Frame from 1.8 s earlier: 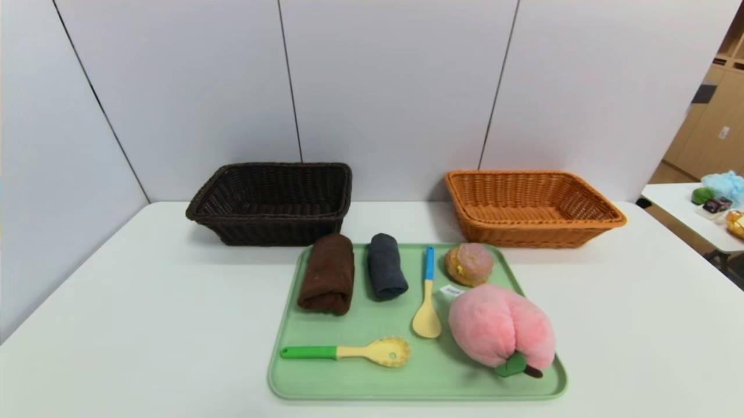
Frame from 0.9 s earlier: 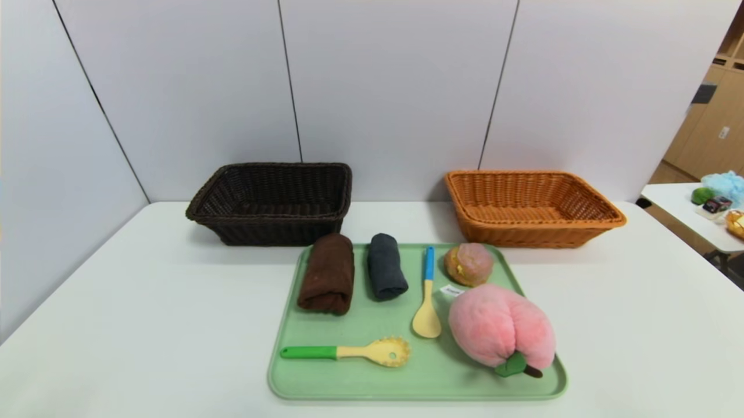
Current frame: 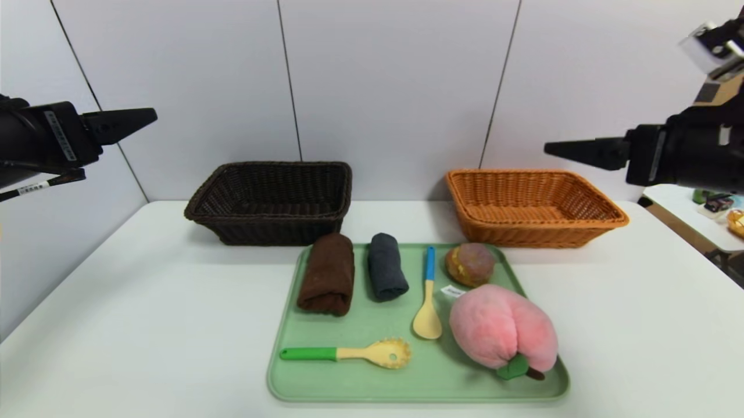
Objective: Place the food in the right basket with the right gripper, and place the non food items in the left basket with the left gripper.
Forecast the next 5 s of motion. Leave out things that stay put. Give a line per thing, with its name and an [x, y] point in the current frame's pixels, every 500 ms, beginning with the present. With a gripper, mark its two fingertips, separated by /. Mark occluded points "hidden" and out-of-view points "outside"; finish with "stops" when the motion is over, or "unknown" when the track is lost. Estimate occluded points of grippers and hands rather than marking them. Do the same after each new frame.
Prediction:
pink plush peach: [502, 330] [502, 330] [502, 330] [499, 328] [495, 325] [496, 318] [517, 253] [546, 151] [552, 133] [560, 156] [564, 175]
robot's left gripper: [87, 125]/[149, 118] [94, 130]/[156, 124] [96, 136]/[158, 129] [98, 139]/[159, 132] [95, 137]/[157, 131] [91, 135]/[153, 128] [85, 133]/[148, 126] [73, 158]/[138, 153] [82, 121]/[146, 116] [102, 125]/[164, 121] [108, 128]/[168, 124]
robot's right gripper: [558, 147]/[603, 141] [524, 267]/[566, 249] [514, 320]/[551, 290] [490, 338]/[525, 302] [480, 342]/[507, 310] [489, 335]/[503, 317] [507, 275]/[522, 260] [548, 147]/[567, 142] [549, 129]/[570, 126] [570, 155]/[590, 153] [559, 176]/[577, 174]

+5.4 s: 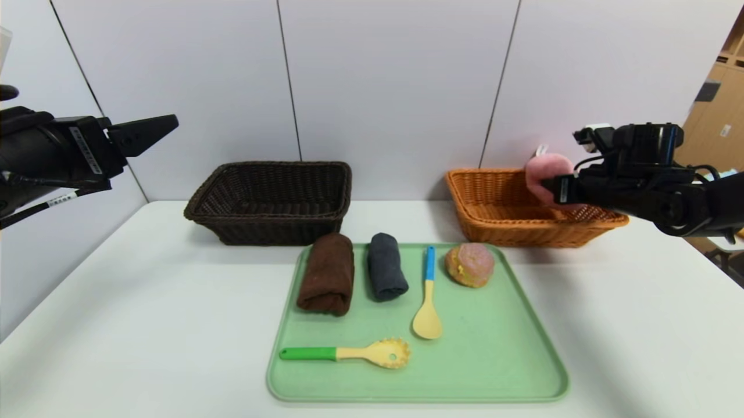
pink plush peach: [556, 181] [552, 177] [546, 185] [540, 193] [536, 200] [536, 200] [536, 200] [536, 200] hidden hidden [536, 200]
round cream puff bun: [470, 265] [470, 265] [470, 265] [470, 265] [470, 265] [470, 265] [470, 265] [470, 263] [471, 256] [472, 250] [495, 201]
robot's left gripper: [110, 128]/[170, 125] [109, 127]/[169, 123] [104, 125]/[166, 120] [95, 119]/[158, 114] [94, 119]/[157, 114] [92, 120]/[155, 115] [91, 120]/[155, 116] [94, 126]/[157, 122] stops
robot's right gripper: [549, 183]/[572, 181] [541, 176]/[579, 171] [541, 184]/[583, 178] [547, 165]/[594, 159] [488, 150]/[540, 147] [469, 222]/[527, 217] [460, 267]/[516, 258] [455, 271]/[506, 264] [455, 268]/[495, 265] [462, 265]/[485, 264] [470, 224]/[496, 221]

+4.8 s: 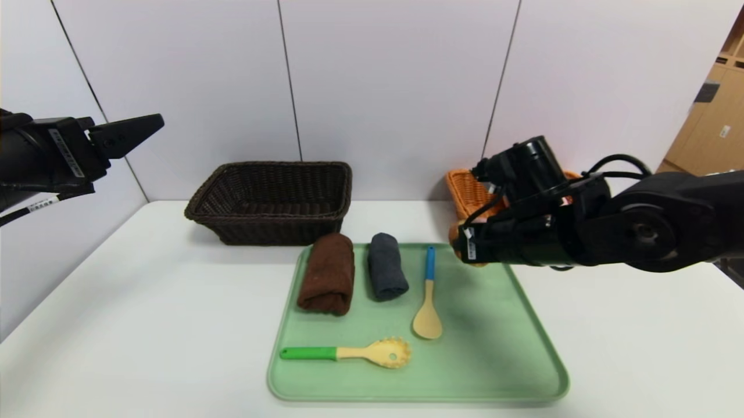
round cream puff bun: [474, 242] [521, 147] [512, 161] [497, 172] [499, 189] [498, 199] [493, 203] [492, 204] [492, 204] hidden hidden
robot's left gripper: [93, 129]/[156, 125] [94, 129]/[157, 125] [103, 134]/[164, 129] [105, 136]/[166, 132] [107, 141]/[168, 137] [108, 143]/[168, 139] [111, 145]/[171, 141] [112, 145]/[172, 141] [117, 151]/[176, 147] stops
robot's right gripper: [461, 248]/[486, 246] [507, 155]/[535, 150] [503, 165]/[527, 162] [486, 168]/[507, 165] [492, 189]/[513, 185] [491, 202]/[511, 198] [482, 206]/[515, 200] [484, 187]/[527, 180] [460, 157]/[514, 157] [427, 224]/[485, 223] [425, 266]/[481, 259]

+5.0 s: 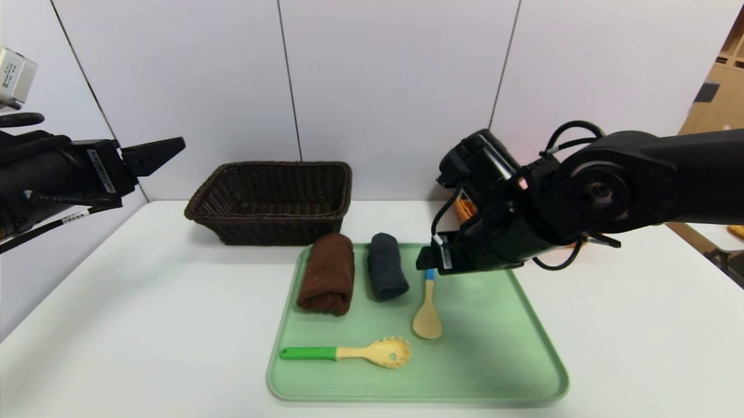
blue-handled spoon: [428, 301] [428, 301] [428, 301] [428, 301] [428, 301] [446, 300] [446, 262] [401, 219] [350, 176] [324, 171] [327, 209]
robot's left gripper: [118, 150]/[177, 146] [120, 155]/[178, 151] [120, 156]/[178, 152] [120, 156]/[178, 152] [117, 155]/[176, 151] [114, 153]/[174, 149] [114, 155]/[173, 151] [114, 159]/[173, 156] [112, 162]/[172, 158] [117, 173]/[176, 170] [120, 174]/[179, 171]
robot's right gripper: [425, 266]/[481, 259] [417, 285]/[470, 276] [413, 288]/[464, 279] [415, 289]/[465, 281] [427, 288]/[456, 283] [441, 287]/[445, 286] [441, 261]/[444, 260] [401, 138]/[405, 137] [330, 120]/[334, 119] [316, 148]/[320, 147] [305, 159]/[323, 153]

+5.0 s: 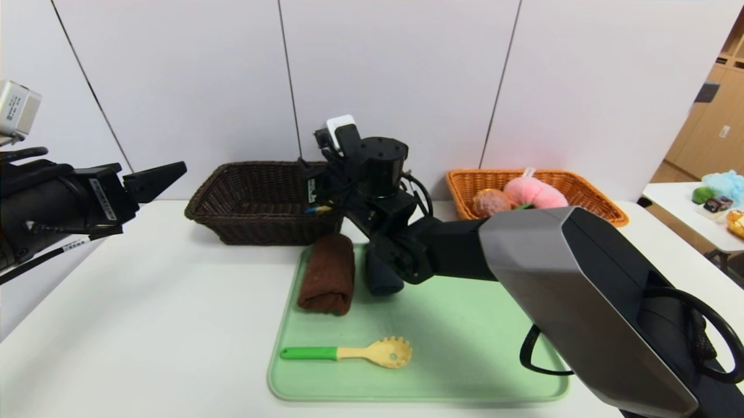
blue-handled spoon: [327, 209] [300, 215] [300, 215] [300, 215] [300, 215] hidden hidden hidden hidden hidden [300, 215]
robot's left gripper: [120, 174]/[179, 171] [119, 172]/[178, 170] [155, 146]/[213, 142] [193, 152]/[250, 150] [214, 172]/[268, 171] [266, 214]/[322, 220] [291, 249]/[354, 242] [301, 264]/[359, 256] [297, 268]/[352, 261] [315, 272]/[340, 269] [322, 273]/[328, 273]
robot's right gripper: [305, 159]/[323, 153] [304, 151]/[341, 140] [396, 74]/[444, 70] [576, 80]/[643, 72] [671, 172]/outside [674, 200]/outside [673, 221]/outside [675, 225]/outside stops

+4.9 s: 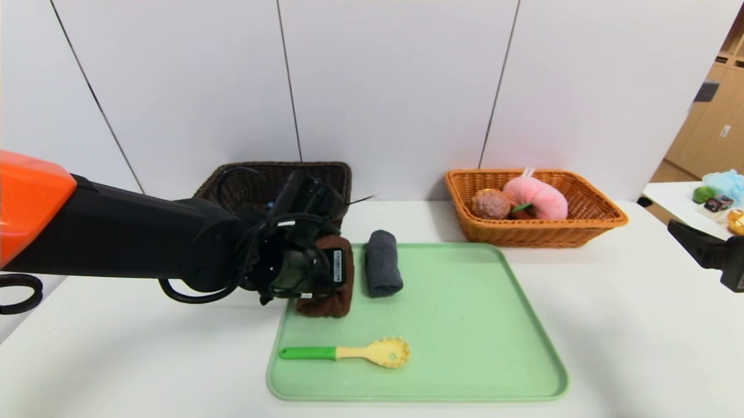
rolled brown towel: [327, 278] [333, 248] [301, 165] [258, 165] [239, 176] [241, 197] [245, 207] stops
robot's left gripper: [323, 275]/[328, 274] [330, 248]/[336, 248] [299, 168]/[306, 167] [249, 158]/[255, 158] [232, 177]/[237, 176] [219, 181]/[250, 178] [230, 161]/[273, 155] [327, 179]/[382, 165] [326, 238]/[382, 251] [348, 239]/[399, 252] [349, 243]/[396, 253]
robot's right gripper: [676, 228]/outside [676, 230]/outside [676, 226]/outside [678, 224]/outside [681, 225]/outside [681, 226]/outside [679, 229]/outside [678, 232]/outside [678, 238]/outside [683, 243]/outside [681, 249]/outside

